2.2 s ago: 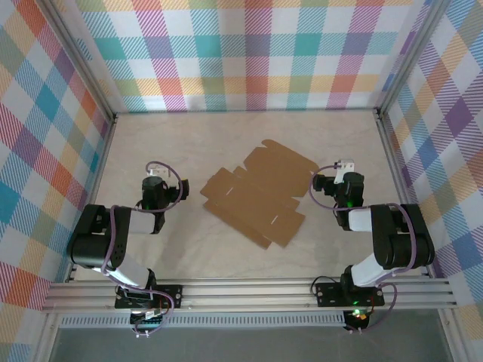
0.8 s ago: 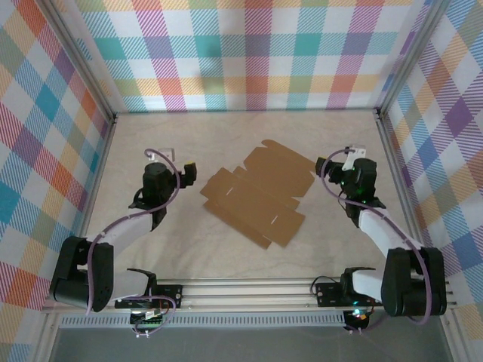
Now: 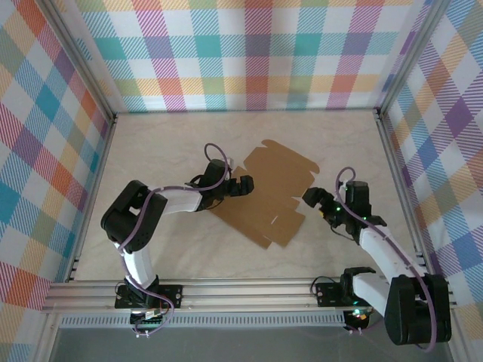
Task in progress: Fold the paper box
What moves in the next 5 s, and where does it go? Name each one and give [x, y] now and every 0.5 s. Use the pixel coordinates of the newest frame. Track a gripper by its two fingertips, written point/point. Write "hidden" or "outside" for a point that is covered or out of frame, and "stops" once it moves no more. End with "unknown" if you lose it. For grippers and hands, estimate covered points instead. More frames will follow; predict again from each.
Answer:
brown cardboard box blank: [260, 193] [259, 192] [257, 188] [251, 183] [241, 175] [241, 175] [242, 178] [247, 180] [251, 183] [253, 186] [235, 195]
robot's left gripper: [229, 185]/[250, 183] [224, 184]/[245, 178] [224, 174]/[244, 167] [215, 182]/[236, 174] [199, 186]/[220, 177] [200, 163]/[219, 155] [197, 174]/[213, 167] [206, 209]/[224, 202] [222, 164]/[244, 165] [228, 165]/[249, 165] [203, 197]/[226, 192]
robot's right gripper: [304, 196]/[318, 210] [287, 210]/[299, 221] [283, 210]/[293, 219] [281, 206]/[289, 212] [278, 182]/[282, 186] [268, 183]/[283, 189] [247, 199]/[263, 203] [276, 170]/[290, 178] [286, 183]/[299, 191] [276, 200]/[288, 209] [275, 173]/[286, 182]

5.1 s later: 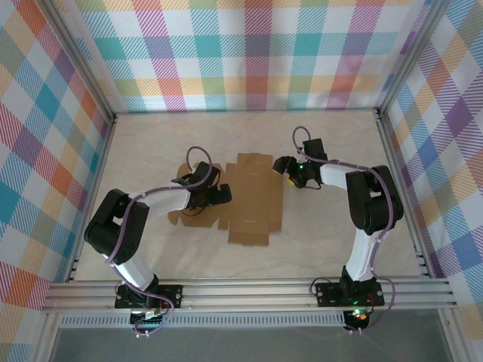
brown cardboard box blank: [230, 198] [230, 198] [231, 198] [231, 199] [235, 196] [244, 189] [243, 190] [241, 191] [241, 190] [241, 190] [243, 187]
robot's left gripper: [201, 201]/[225, 196] [213, 182]/[233, 179] [210, 190]/[222, 185] [208, 192]/[220, 185] [199, 199]/[220, 190] [207, 197]/[228, 189] [209, 196]/[231, 188] [219, 191]/[241, 185] [220, 193]/[241, 186] [220, 192]/[241, 186] [214, 179]/[235, 172]
robot's right gripper: [273, 169]/[285, 178] [281, 176]/[293, 186] [275, 194]/[284, 202] [277, 200]/[279, 201] [280, 185]/[280, 185] [288, 176]/[288, 176] [288, 180]/[288, 180] [276, 181]/[288, 179] [284, 181]/[294, 182] [285, 185]/[285, 185] [287, 178]/[288, 178]

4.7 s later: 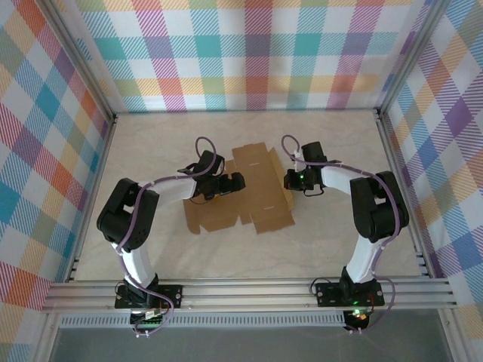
brown cardboard box blank: [241, 190] [244, 185] [243, 182] [241, 180] [241, 182] [240, 184] stops
robot's left gripper: [220, 192]/[241, 185] [211, 166]/[232, 158] [205, 157]/[226, 150] [231, 117]/[242, 121] [242, 122]/[247, 129] [246, 122]/[249, 129] [249, 128]/[250, 132] [250, 133]/[251, 134] [253, 132]/[254, 135] [252, 131]/[254, 134] [252, 127]/[253, 128]
robot's right gripper: [286, 184]/[286, 184] [290, 175]/[290, 175] [288, 168]/[288, 167] [282, 157]/[282, 157] [279, 160]/[280, 160] stops

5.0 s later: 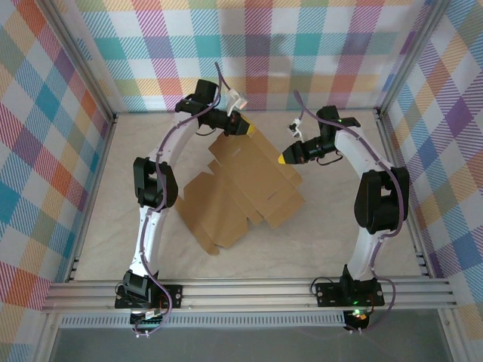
brown cardboard box blank: [239, 186] [237, 189] [236, 184] [235, 183] [235, 183] [237, 179] [240, 174] [242, 173] [243, 175] stops
robot's left gripper: [252, 127]/[253, 128] [253, 134]/[253, 134] [264, 136]/[264, 136] [265, 136]/[266, 137] [263, 134]/[263, 134] [268, 138]/[272, 143] [247, 127]/[264, 141] [207, 141]/[218, 147] [213, 156]/[218, 160] [206, 153]/[213, 157] [215, 152]/[218, 154]
robot's right gripper: [279, 162]/[280, 162] [279, 163]/[279, 163] [280, 162]/[280, 162] [281, 161]/[281, 161] [279, 160]/[280, 160] [280, 160]/[280, 160] [284, 153]/[284, 153] stops

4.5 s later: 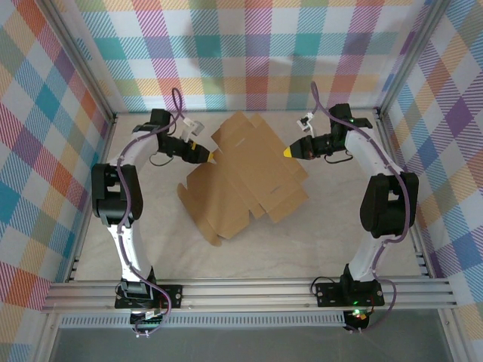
brown cardboard box blank: [243, 176] [244, 178] [245, 179] [248, 183] [252, 181] [254, 178] [256, 180] [261, 181] [262, 180] [257, 182] [256, 188]
robot's left gripper: [206, 153]/[213, 157] [215, 152]/[218, 154] [218, 157]/[218, 158] [224, 165]/[224, 165] [235, 167]/[235, 167] [239, 164]/[239, 164] [238, 159]/[238, 159] [250, 169]/[250, 169] [247, 163]/[248, 165] [231, 145]/[243, 153] [201, 139]/[222, 141]
robot's right gripper: [285, 154]/[285, 154] [285, 154]/[285, 154] [286, 155]/[286, 155] [287, 156]/[287, 156] [289, 152]/[289, 152] [289, 149]/[289, 149] [291, 146]/[291, 146] [291, 147]/[291, 147] [291, 146]/[291, 146] [290, 144]/[290, 144] [289, 153]/[289, 153]

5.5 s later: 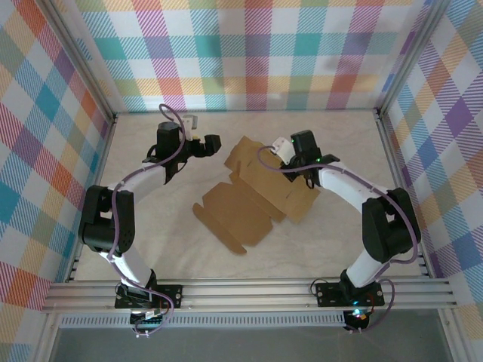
robot's left gripper: [197, 138]/[218, 138] [201, 142]/[220, 143] [233, 128]/[249, 127] [246, 131]/[261, 126] [254, 141]/[263, 137] [257, 145]/[268, 141] [265, 152]/[272, 149] [269, 149]/[272, 148] [270, 149]/[270, 149] [264, 151]/[274, 145] [237, 148]/[258, 141]

